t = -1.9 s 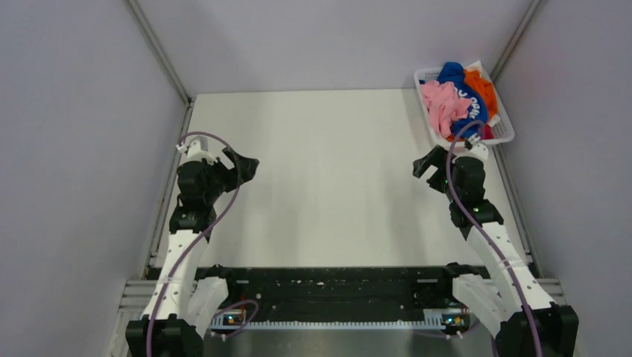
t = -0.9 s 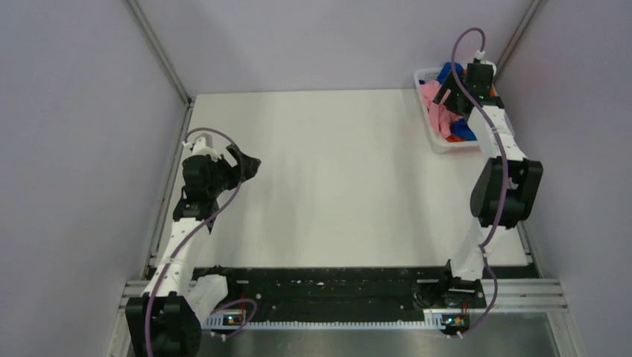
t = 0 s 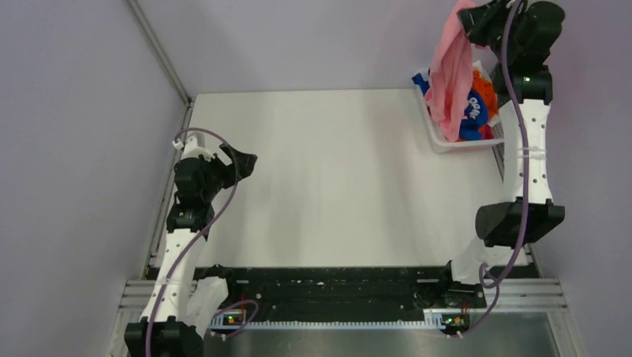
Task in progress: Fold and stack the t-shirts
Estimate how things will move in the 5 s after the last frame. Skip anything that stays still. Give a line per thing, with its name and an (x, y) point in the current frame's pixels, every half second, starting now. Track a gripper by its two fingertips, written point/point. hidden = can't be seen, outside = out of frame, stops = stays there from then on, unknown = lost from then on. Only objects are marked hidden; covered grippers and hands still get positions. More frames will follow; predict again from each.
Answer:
pink t-shirt: (451, 75) (340, 110) (323, 189) (330, 190) (330, 190) (330, 190) (330, 189) (321, 170) (329, 159) (332, 191) (338, 195)
robot's left gripper: (234, 167)/(255, 156) (229, 173)/(250, 160) (228, 184)/(249, 168) (250, 221)/(271, 206) (243, 196)/(262, 182) (253, 175)/(264, 166) (263, 163)/(263, 163) (240, 120)/(240, 120) (157, 116)/(157, 116) (172, 117)/(172, 117) (207, 167)/(227, 149)
robot's right gripper: (458, 12)/(459, 13) (352, 17)/(353, 17) (389, 157)/(404, 162) (412, 166)/(437, 180) (392, 163)/(418, 170) (382, 158)/(408, 160) (394, 163)/(396, 163) (422, 123)/(422, 123) (483, 103)/(483, 103) (475, 91)/(475, 91) (401, 124)/(427, 126)

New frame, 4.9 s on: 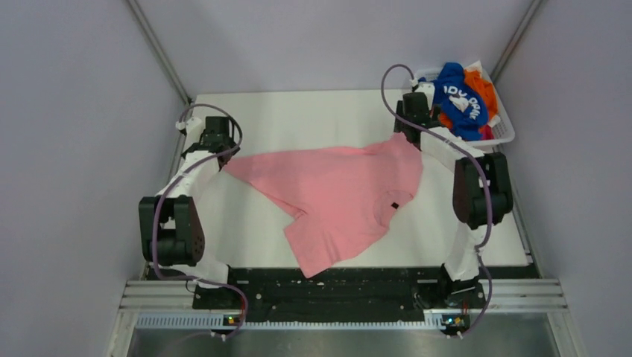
pink t-shirt: (339, 195) (337, 195) (341, 187) (345, 179) (346, 177) (347, 177) (347, 177) (347, 177) (347, 177) (345, 173) (336, 162)
robot's left gripper: (206, 169)/(226, 151) (244, 165)/(263, 148) (271, 175)/(289, 159) (278, 191)/(298, 177) (221, 204)/(236, 185) (225, 202)/(232, 193) (234, 191)/(234, 191) (233, 191)/(233, 191) (237, 194)/(237, 194) (235, 192)/(235, 192) (230, 145)/(230, 145)
robot's right gripper: (404, 123)/(427, 126) (376, 140)/(406, 144) (355, 194)/(382, 196) (362, 147)/(387, 152) (380, 154)/(407, 159) (382, 166)/(409, 172) (383, 168)/(409, 174) (365, 218)/(391, 215) (372, 240)/(388, 238) (381, 235)/(381, 235) (395, 147)/(396, 147)

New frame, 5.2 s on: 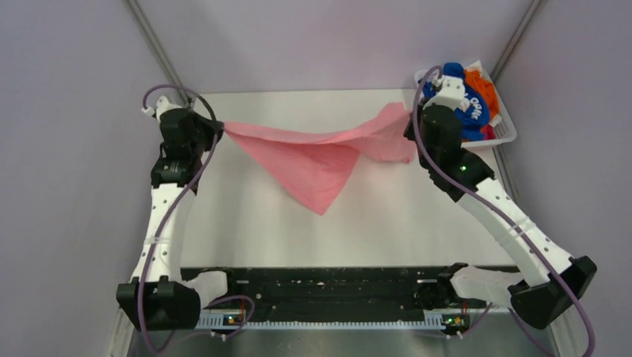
pink t-shirt: (327, 154) (341, 127) (346, 184) (337, 192) (325, 195) (322, 194) (322, 194) (322, 194) (321, 191) stops
robot's left gripper: (220, 122)/(220, 122) (168, 100)/(168, 100) (148, 102)/(148, 102) (203, 108)/(203, 108) (237, 129)/(237, 129) (228, 107)/(245, 91) (252, 154)/(272, 139) (253, 169)/(273, 155) (247, 181)/(268, 167) stops
robot's right gripper: (414, 113)/(414, 113) (471, 61)/(472, 61) (536, 77)/(537, 76) (433, 75)/(434, 75) (384, 113)/(384, 113) (373, 90)/(395, 93) (352, 129)/(374, 133) (338, 137)/(358, 142) (329, 123)/(349, 127) (323, 114)/(342, 118) (317, 113)/(336, 111)

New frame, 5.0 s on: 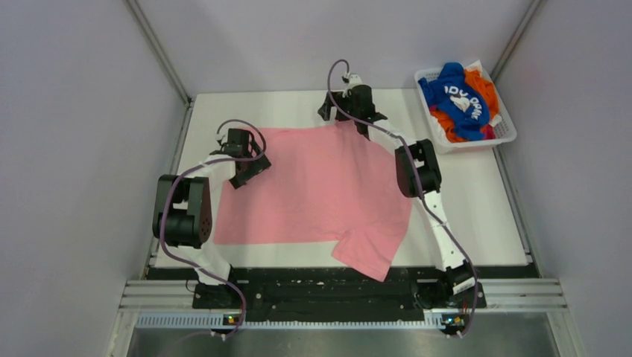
pink t-shirt: (321, 188) (321, 188) (321, 188) (324, 179) (326, 171) stops
robot's left gripper: (246, 182)/(266, 168) (246, 182)/(266, 168) (241, 167)/(262, 152) (248, 154)/(268, 140) (251, 148)/(271, 135) (221, 216)/(241, 195) (221, 232)/(233, 213) (227, 225)/(232, 218) (230, 217)/(230, 217) (236, 216)/(236, 216) (235, 219)/(235, 219)
robot's right gripper: (317, 113)/(337, 110) (335, 122)/(357, 119) (360, 153)/(385, 154) (371, 144)/(395, 148) (373, 135)/(397, 139) (388, 155)/(413, 161) (388, 161)/(412, 167) (388, 162)/(413, 168) (383, 168)/(410, 173) (356, 226)/(381, 221) (367, 246)/(381, 242)

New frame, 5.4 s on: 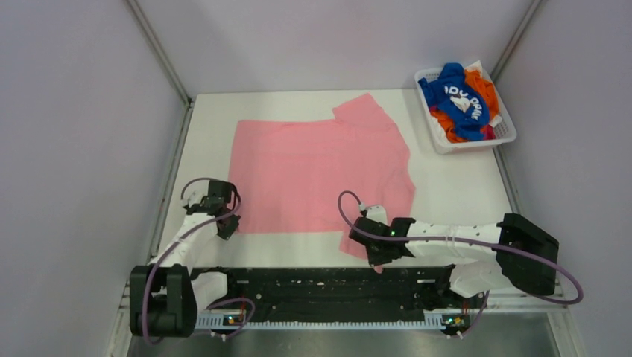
pink t-shirt: (326, 178) (323, 176) (321, 174) (320, 168) (320, 163) (320, 163) (320, 163) (319, 157) (319, 157) (328, 175) (335, 197)
robot's left gripper: (232, 230)/(232, 230) (233, 229)/(233, 229) (232, 205)/(232, 205) (230, 186)/(230, 186) (227, 180)/(231, 175) (221, 176)/(238, 155) (233, 194)/(251, 174) (236, 189)/(254, 169) (254, 187)/(272, 169) (252, 202)/(270, 184) (254, 225)/(273, 206)
robot's right gripper: (374, 259)/(375, 259) (377, 247)/(377, 247) (381, 197)/(381, 197) (384, 176)/(384, 176) (379, 163)/(385, 163) (373, 162)/(399, 166) (349, 174)/(373, 176) (349, 139)/(373, 142) (362, 170)/(386, 174) (377, 196)/(402, 204) (390, 222)/(415, 234)

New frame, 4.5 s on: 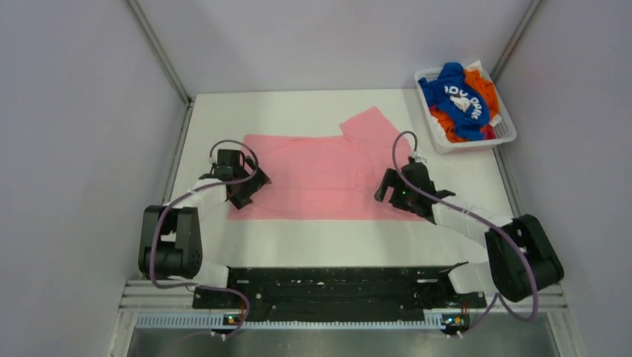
pink t-shirt: (328, 175) (335, 197) (334, 202) stops
robot's left gripper: (251, 202)/(270, 184) (254, 224)/(273, 206) (244, 225)/(265, 206) (236, 164)/(255, 149) (241, 157)/(253, 149) (247, 160)/(251, 157) (246, 162)/(246, 162) (243, 165)/(243, 165) (243, 168)/(243, 168) (243, 168)/(243, 168) (243, 178)/(243, 178)
robot's right gripper: (377, 195)/(401, 203) (390, 222)/(415, 233) (389, 196)/(414, 206) (381, 150)/(408, 157) (381, 156)/(408, 161) (382, 155)/(408, 161) (371, 133)/(395, 135) (367, 132)/(388, 132) (376, 134)/(384, 134) (381, 137)/(381, 137) (382, 137)/(383, 137)

